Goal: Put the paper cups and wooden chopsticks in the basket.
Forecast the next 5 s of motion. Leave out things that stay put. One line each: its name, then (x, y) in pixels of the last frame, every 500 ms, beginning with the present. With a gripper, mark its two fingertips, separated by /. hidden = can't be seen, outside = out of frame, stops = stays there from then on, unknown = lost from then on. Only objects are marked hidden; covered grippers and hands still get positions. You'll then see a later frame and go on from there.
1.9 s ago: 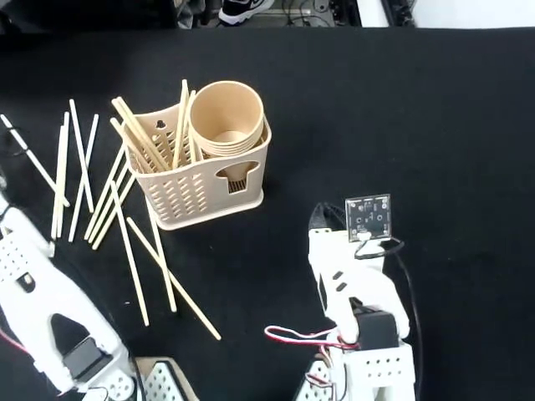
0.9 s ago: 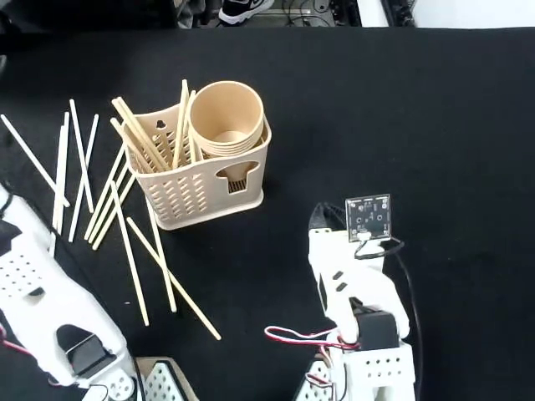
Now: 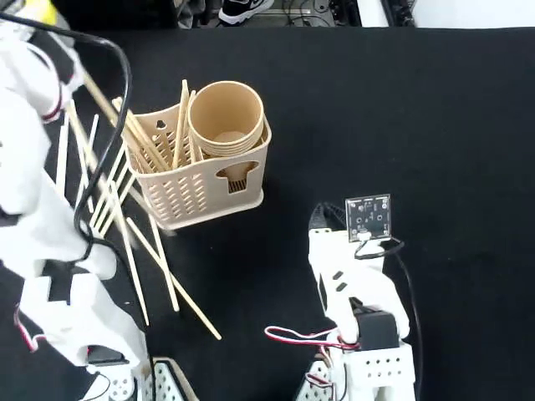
wooden chopstick: (107, 109) (129, 93) (122, 95) (107, 101) (92, 107) (82, 106) (74, 102) (138, 71) (145, 105) (144, 150) (144, 150)
wooden chopstick: (134, 194) (208, 307) (222, 330) stops
wooden chopstick: (99, 175) (133, 203) (140, 209) stops
left gripper: (52, 40)/(60, 35) (84, 31)/(92, 27) (85, 32)/(94, 28) (79, 36)/(89, 31) (73, 39)/(83, 34) (62, 62)/(74, 58) (50, 90)/(65, 86) (128, 58)/(137, 56) (100, 80)/(119, 76) (23, 104)/(64, 94) (21, 159)/(60, 144)

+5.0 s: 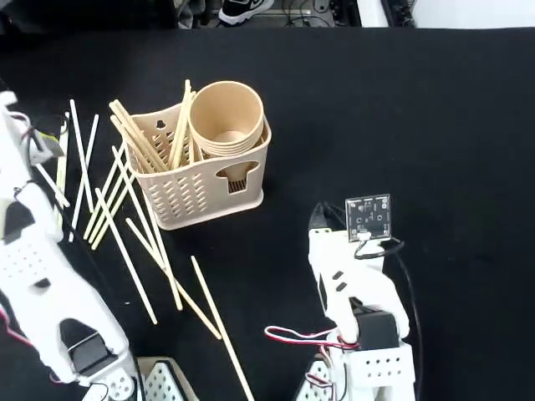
wooden chopstick: (35, 160) hidden (23, 165) (33, 124) (43, 84) (111, 68) (135, 109) (146, 157) stops
wooden chopstick: (63, 175) hidden (42, 198) hidden hidden hidden (42, 198) hidden (42, 198) (40, 198) (37, 199)
wooden chopstick: (57, 191) hidden (37, 203) hidden hidden hidden (37, 203) hidden (37, 203) stops
left gripper: (21, 159)/(60, 144) (38, 159)/(47, 155) (17, 157)/(25, 154) (28, 135)/(38, 132) (40, 112)/(52, 109) (107, 74)/(119, 72) (96, 102)/(123, 95) (43, 140)/(93, 126) (23, 180)/(63, 169) (21, 184)/(52, 176) (25, 179)/(46, 173)

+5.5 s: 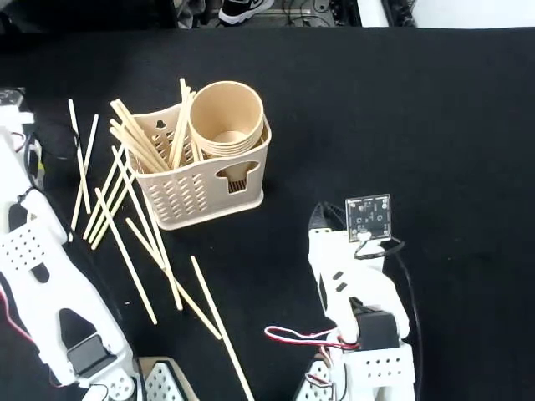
wooden chopstick: (35, 199) (33, 202) (30, 205) (33, 205) (35, 205) (36, 206) (41, 201) (32, 190) (13, 140) (31, 102) (80, 101)
wooden chopstick: (31, 203) (28, 202) (26, 201) (28, 201) (31, 201) (32, 201) (38, 200) (28, 192) (10, 142) (28, 104) (76, 105)
left gripper: (28, 174)/(40, 170) (26, 179)/(39, 175) (23, 184)/(38, 180) (24, 175)/(37, 171) (25, 166)/(37, 162) (21, 166)/(38, 162) (35, 180)/(51, 177) (29, 175)/(42, 172) (9, 144)/(24, 141) (19, 111)/(39, 105) (55, 93)/(82, 84)

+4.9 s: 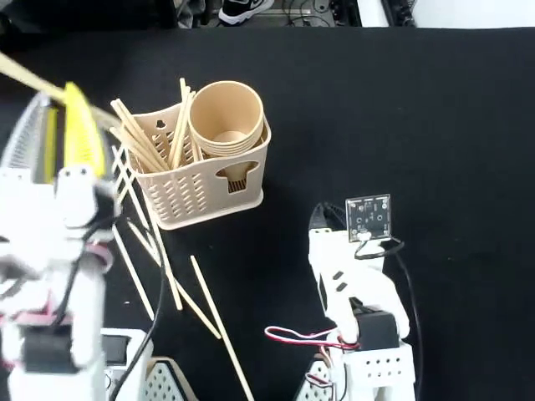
wooden chopstick: (71, 99) (113, 113) (143, 135) (150, 155) stops
wooden chopstick: (67, 100) (114, 124) (144, 148) (146, 162) stops
wooden chopstick: hidden hidden (79, 156) (79, 156) (77, 156) (70, 157) (60, 154) (35, 136) (10, 119) (70, 97) (123, 88)
wooden chopstick: hidden hidden (84, 178) (84, 178) (81, 178) (75, 178) (70, 179) (72, 181) (73, 183) hidden hidden
wooden chopstick: (109, 182) hidden hidden (109, 182) (102, 181) (85, 179) (67, 173) (40, 151) (13, 129) (76, 109) (130, 107)
left gripper: (45, 92)/(70, 83) (92, 97)/(127, 91) (95, 110)/(137, 102) (59, 141)/(103, 129) (64, 163)/(99, 155) (65, 158)/(87, 153) (59, 151)/(71, 148) (31, 135)/(43, 131) (2, 119)/(15, 114) (69, 107)/(82, 102) (116, 102)/(137, 97)

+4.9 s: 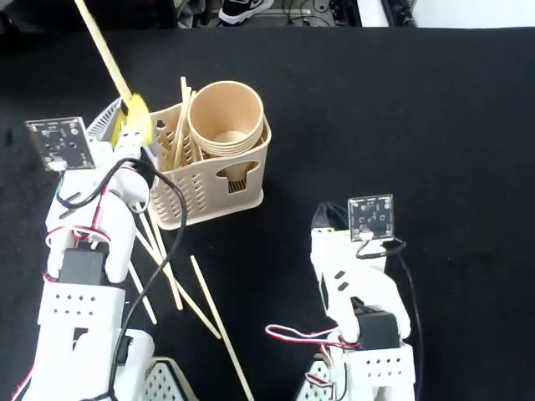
wooden chopstick: (119, 79) (142, 122) stops
wooden chopstick: hidden (73, 183) (73, 183) (73, 183) hidden hidden (65, 114) (100, 85) (117, 97) (141, 150) (142, 153)
wooden chopstick: (125, 92) (147, 168) stops
left gripper: (122, 98)/(136, 94) (92, 119)/(142, 109) (40, 159)/(78, 147) (55, 169)/(91, 160) (57, 156)/(76, 151) (54, 136)/(65, 134) (59, 111)/(70, 110) (93, 81)/(104, 77) (105, 86)/(123, 77) (82, 137)/(122, 124) (47, 189)/(83, 178)

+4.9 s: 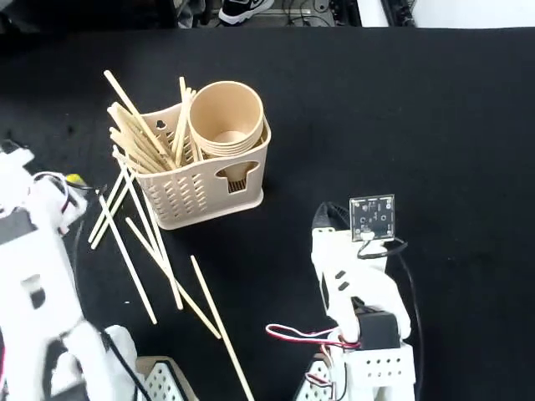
wooden chopstick: (126, 256) (126, 256) (126, 256) (115, 252) (87, 244) (97, 202) (117, 151) (141, 115) (134, 99) (142, 106) (150, 146)
wooden chopstick: (116, 188) (116, 188) (116, 188) (109, 187) (92, 183) hidden hidden hidden hidden hidden hidden
wooden chopstick: (123, 195) (122, 195) (121, 195) (111, 195) (87, 197) hidden hidden hidden hidden hidden hidden
left gripper: (43, 188)/(79, 177) (60, 193)/(96, 182) (77, 198)/(112, 186) (78, 196)/(107, 186) (56, 184)/(71, 179) (65, 144)/(78, 140) (82, 96)/(96, 92) (109, 60)/(123, 56) (101, 41)/(115, 37) (109, 52)/(133, 47) (124, 80)/(167, 73)

